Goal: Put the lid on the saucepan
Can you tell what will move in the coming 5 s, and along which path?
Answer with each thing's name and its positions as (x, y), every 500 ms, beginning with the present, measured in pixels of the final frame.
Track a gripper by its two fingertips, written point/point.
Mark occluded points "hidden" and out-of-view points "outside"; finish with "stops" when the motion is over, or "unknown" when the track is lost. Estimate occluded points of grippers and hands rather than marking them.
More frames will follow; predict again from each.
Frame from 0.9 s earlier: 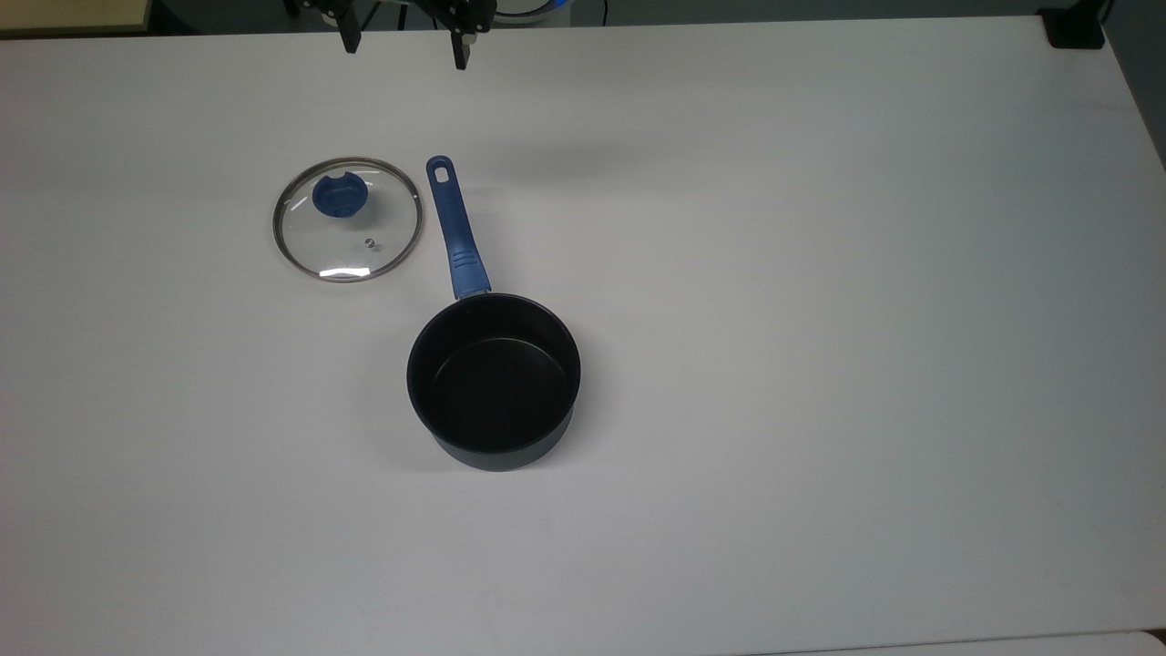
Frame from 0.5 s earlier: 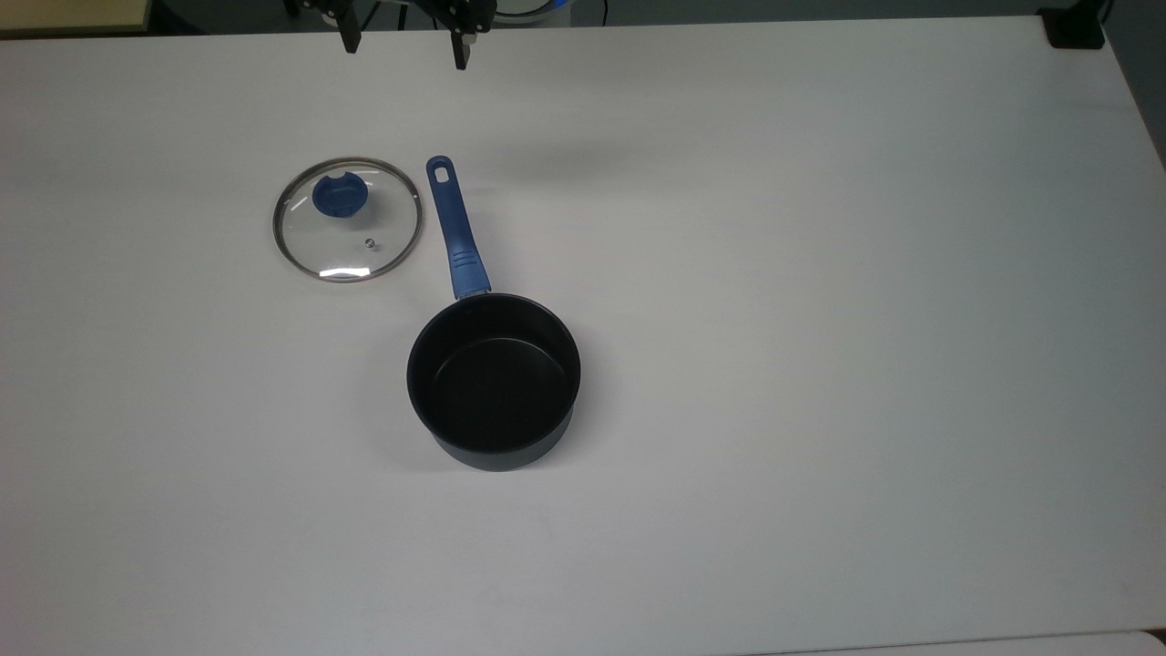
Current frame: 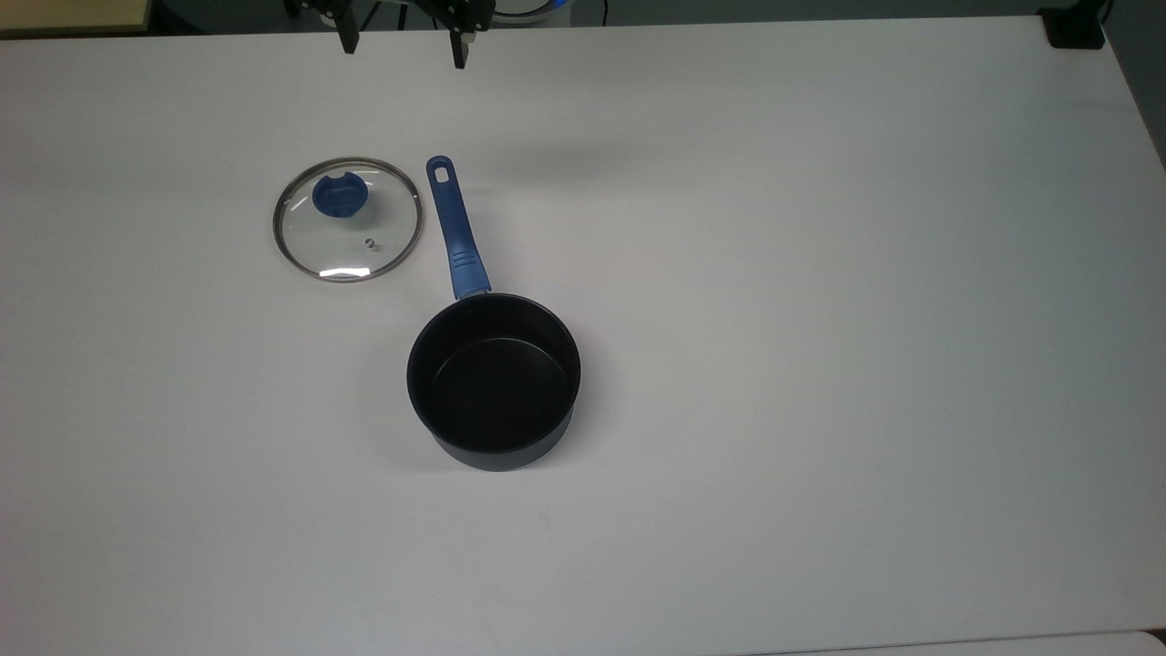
glass lid with blue knob: (348, 219) (348, 219) (348, 219) (348, 219) (358, 216) (355, 200) (352, 191) (352, 191) (349, 193) (341, 195) (306, 193)
black two-finger gripper: (350, 51)/(459, 67) outside (217, 138)/(311, 129) (272, 188)/(361, 182) (318, 215)/(384, 209) (320, 200)/(363, 188) (294, 180)/(365, 161) (300, 173)/(378, 159) (313, 170)/(374, 162) (309, 172)/(364, 165) (269, 164)/(331, 161)

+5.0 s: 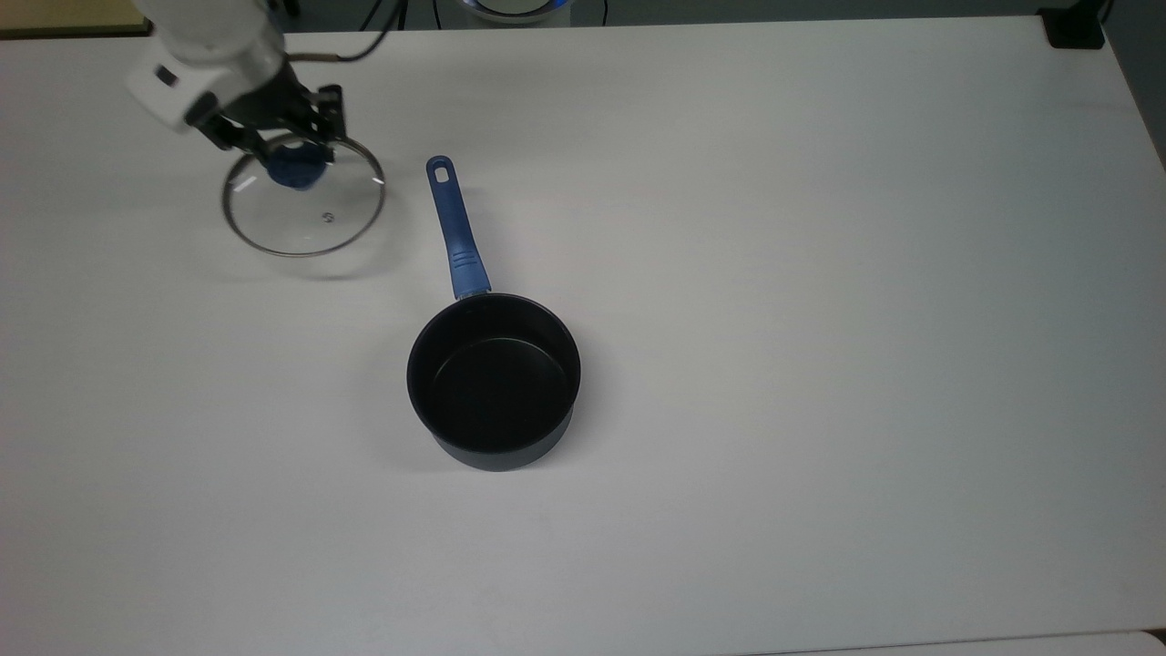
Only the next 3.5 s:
glass lid with blue knob: (304, 193) (317, 232) (435, 351) (471, 372) (480, 364) (493, 360) stops
black two-finger gripper: (268, 164)/(330, 160) (273, 192)/(339, 190) (401, 312)/(467, 309) (439, 331)/(505, 328) (446, 324)/(510, 322) (458, 323)/(522, 322) (451, 325)/(535, 338) (403, 260)/(501, 280)

